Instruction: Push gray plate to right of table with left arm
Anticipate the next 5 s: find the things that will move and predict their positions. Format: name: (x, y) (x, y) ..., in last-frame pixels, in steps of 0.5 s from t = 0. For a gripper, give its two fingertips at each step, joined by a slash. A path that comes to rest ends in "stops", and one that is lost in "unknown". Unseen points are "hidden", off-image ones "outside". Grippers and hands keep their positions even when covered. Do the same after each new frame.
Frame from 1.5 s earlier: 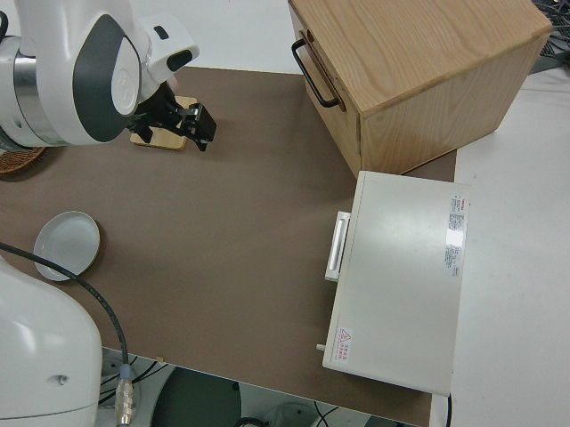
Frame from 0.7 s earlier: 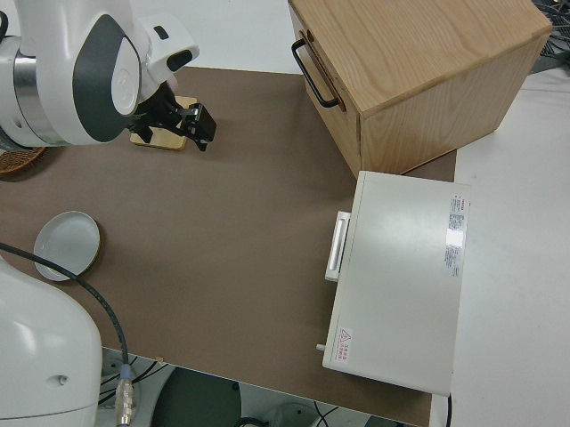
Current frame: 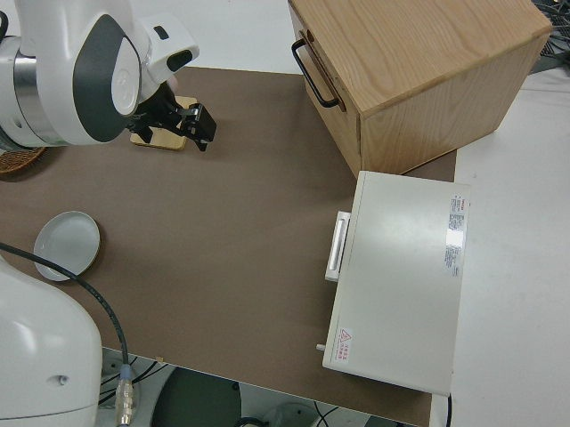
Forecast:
left gripper: outside outside outside outside (28, 225)/(1, 227) (33, 230)/(7, 232) (39, 237)/(15, 238) (42, 240)/(23, 242) (42, 242)/(31, 244) (43, 244)/(39, 245) (51, 247)/(48, 249)

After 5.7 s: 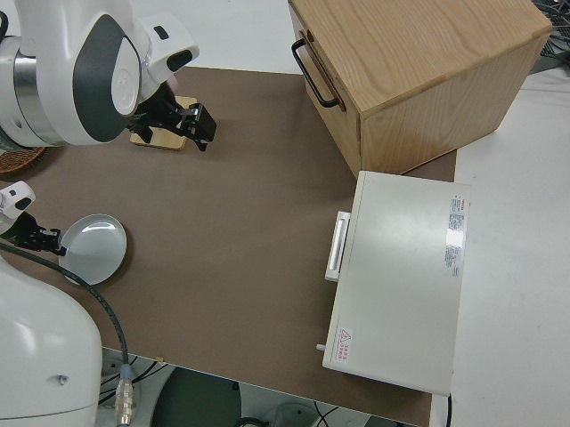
gray plate: (93, 249) (110, 251) (127, 253) (139, 256) (154, 260) (170, 265) (183, 268) (192, 269) stops
left gripper: (65, 252)/(61, 254) (81, 255)/(78, 258) (98, 258)/(94, 261) (109, 262)/(106, 265) (123, 267)/(120, 270) (139, 272)/(135, 275) (151, 275)/(147, 278) (160, 276)/(156, 278) (146, 261)/(135, 263) (119, 238)/(99, 241) (93, 215)/(63, 218)

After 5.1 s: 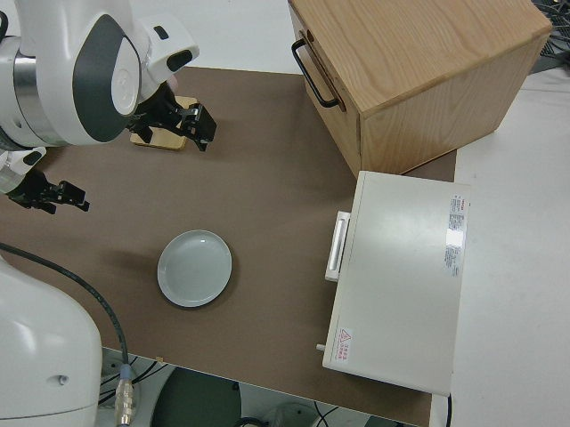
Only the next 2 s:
left gripper: (86, 209)/(53, 212) (15, 187)/(3, 190) outside outside outside

